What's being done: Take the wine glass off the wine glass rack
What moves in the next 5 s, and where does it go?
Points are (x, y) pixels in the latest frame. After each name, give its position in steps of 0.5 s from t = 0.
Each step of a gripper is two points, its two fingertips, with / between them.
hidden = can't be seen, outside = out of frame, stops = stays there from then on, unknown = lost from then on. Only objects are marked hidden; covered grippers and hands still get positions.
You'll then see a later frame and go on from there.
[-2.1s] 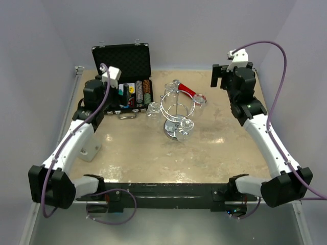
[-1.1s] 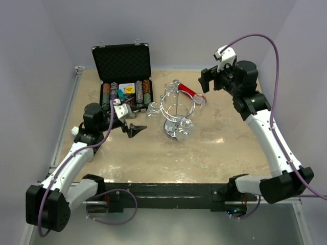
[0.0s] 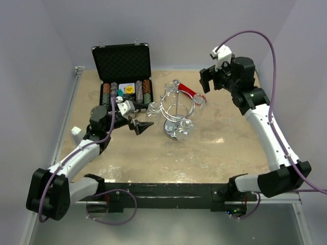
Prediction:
clear wine glass: (154, 113) (154, 113) (154, 113) (152, 112) (150, 112) (145, 112) (142, 110) (142, 108) (141, 107) stops
robot's left gripper: (145, 106)/(153, 122) (150, 110)/(157, 125) (155, 107)/(160, 122) (152, 110)/(157, 122) (150, 108)/(156, 120) (143, 109)/(150, 120) (138, 111)/(147, 119) (143, 108)/(150, 117) (144, 107)/(150, 116) (142, 104)/(150, 112) (124, 86)/(136, 110)
robot's right gripper: (201, 80)/(219, 70) (200, 80)/(218, 70) (200, 82)/(217, 71) (200, 81)/(217, 71) (200, 82)/(217, 71) (200, 79)/(217, 67) (177, 81)/(188, 63) (146, 99)/(149, 82) (142, 103)/(145, 89) (141, 91)/(141, 90) (138, 97)/(139, 96)

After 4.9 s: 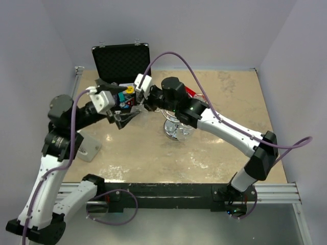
clear wine glass: (139, 106) (138, 103) (136, 105) (136, 98) (135, 99) (127, 116) (125, 136) (127, 138) stops
robot's left gripper: (128, 88)/(140, 110) (121, 103)/(128, 123) (124, 100)/(130, 113) (128, 96)/(128, 96) (128, 90)/(128, 90) (124, 112)/(124, 113) (124, 132)/(124, 133) (125, 129)/(125, 130) (126, 130)/(126, 130) (125, 126)/(129, 132) (124, 115)/(129, 129)
robot's right gripper: (139, 97)/(139, 96) (139, 88)/(139, 87) (136, 89)/(136, 89) (138, 85)/(139, 85) (138, 86)/(144, 79) (165, 65)/(176, 55) (211, 71)/(227, 62) (209, 85)/(225, 74) (210, 105)/(223, 90) (206, 130)/(210, 111) (193, 136)/(193, 116)

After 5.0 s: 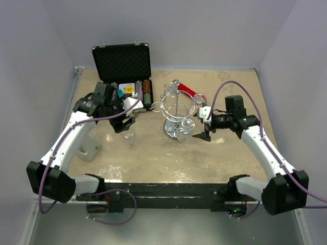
clear slim wine glass: (184, 130) (186, 131) (187, 132) (188, 133) (188, 132) (175, 140) (155, 143) (145, 140) stops
robot's left gripper: (124, 115)/(129, 129) (125, 109)/(130, 122) (123, 106)/(129, 119) (123, 104)/(129, 118) (131, 104)/(135, 118) (161, 110)/(159, 128) (168, 129)/(162, 143) (153, 123)/(156, 136) (150, 114)/(157, 124) (150, 123)/(154, 132) (143, 124)/(144, 134)
robot's right gripper: (193, 135)/(194, 116) (189, 143)/(186, 126) (187, 146)/(183, 131) (188, 145)/(185, 134) (191, 143)/(188, 131) (192, 145)/(190, 133) (193, 140)/(193, 137) (209, 123)/(212, 110) (219, 101)/(235, 88) stops

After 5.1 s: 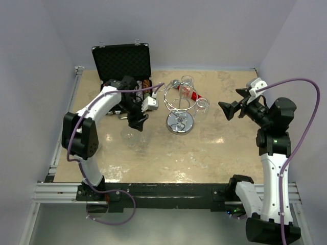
clear slim wine glass: (145, 140) (145, 141) (145, 141) (149, 142) (146, 130) (145, 127) stops
robot's left gripper: (143, 121)/(143, 131) (145, 127)/(143, 135) (144, 135)/(143, 139) (146, 141)/(146, 141) (139, 129)/(139, 129) (141, 126)/(141, 127) (141, 123)/(141, 128) (138, 113)/(140, 127) (136, 110)/(140, 125) stops
robot's right gripper: (220, 102)/(236, 89) (220, 104)/(237, 91) (221, 104)/(237, 92) (220, 104)/(237, 92) (219, 100)/(236, 88) (220, 96)/(238, 86) (214, 111)/(228, 98) (210, 120)/(217, 105) (206, 125)/(208, 110) (204, 121)/(205, 106) (208, 107)/(215, 88)

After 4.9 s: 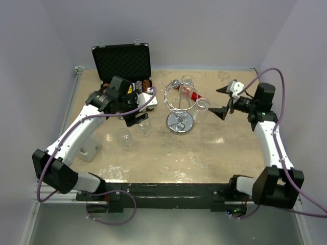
clear wine glass: (201, 109) (201, 109) (201, 109) (204, 109) (208, 111) (212, 110) (216, 105) (216, 106) (215, 106) (215, 105) (212, 102)
robot's left gripper: (136, 107)/(140, 122) (137, 108)/(141, 123) (137, 108)/(141, 123) (138, 108)/(142, 122) (145, 100)/(148, 116) (173, 94)/(173, 112) (204, 99)/(204, 112) (214, 96)/(214, 105) (217, 100)/(217, 101) (216, 98)/(216, 99) (211, 80)/(215, 95)
robot's right gripper: (208, 109)/(216, 91) (203, 120)/(208, 104) (196, 116)/(200, 102) (199, 117)/(202, 105) (203, 118)/(207, 106) (207, 118)/(213, 106) (211, 110)/(219, 99) (209, 114)/(215, 104) (209, 114)/(215, 104) (210, 114)/(216, 103) (206, 107)/(212, 101)

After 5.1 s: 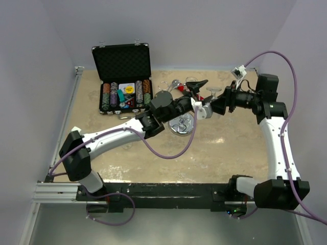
clear wine glass: (212, 101) (217, 94) (218, 92) (220, 91) (219, 89) (217, 90) (207, 101) (194, 119) (164, 133) (147, 143) (141, 150)
robot's left gripper: (208, 81)/(212, 95) (202, 93)/(205, 107) (205, 91)/(209, 102) (211, 86)/(215, 95) (211, 87)/(212, 89) (211, 83)/(211, 85) (208, 94)/(209, 95) (201, 111)/(200, 113) (167, 132)/(167, 133) (149, 143)/(149, 144) (147, 147)/(146, 148)
robot's right gripper: (206, 106)/(211, 101) (212, 92)/(215, 93) (212, 89)/(215, 91) (214, 88)/(218, 90) (215, 88)/(218, 92) (217, 91)/(224, 93) (225, 84)/(239, 81) (228, 80)/(244, 78) (228, 82)/(243, 80) (227, 84)/(242, 83) (225, 86)/(240, 85)

